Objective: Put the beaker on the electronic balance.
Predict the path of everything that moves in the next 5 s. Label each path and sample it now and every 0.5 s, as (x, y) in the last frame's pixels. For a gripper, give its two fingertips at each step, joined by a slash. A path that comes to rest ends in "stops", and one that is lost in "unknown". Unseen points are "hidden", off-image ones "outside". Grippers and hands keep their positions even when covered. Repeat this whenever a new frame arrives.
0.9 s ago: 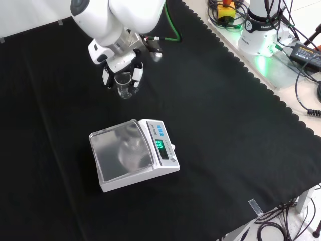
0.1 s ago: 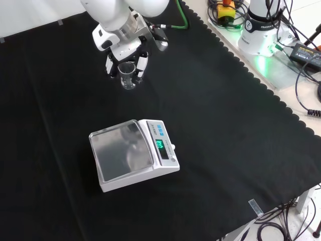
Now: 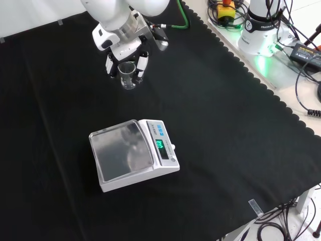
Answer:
clear glass beaker: (127, 75) (124, 79) (120, 92) (119, 111) (120, 122) (122, 129) (124, 136) (123, 138) (120, 140) (118, 140) (118, 141)
robot gripper: (114, 77)/(137, 81) (110, 81)/(134, 85) (106, 95)/(132, 98) (105, 116)/(131, 117) (107, 128)/(131, 129) (109, 136)/(133, 136) (112, 143)/(134, 142) (111, 145)/(133, 144) (108, 146)/(131, 146) (107, 149)/(129, 150) (107, 150)/(128, 151)

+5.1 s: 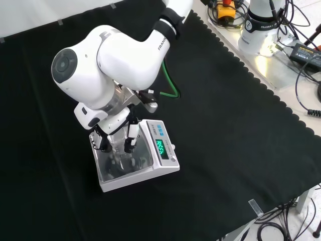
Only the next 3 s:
robot gripper: (107, 150)/(128, 151) (106, 150)/(127, 151) (105, 150)/(127, 152) (103, 151)/(130, 153) (101, 138)/(131, 142) (98, 120)/(132, 127) (96, 103)/(133, 112)

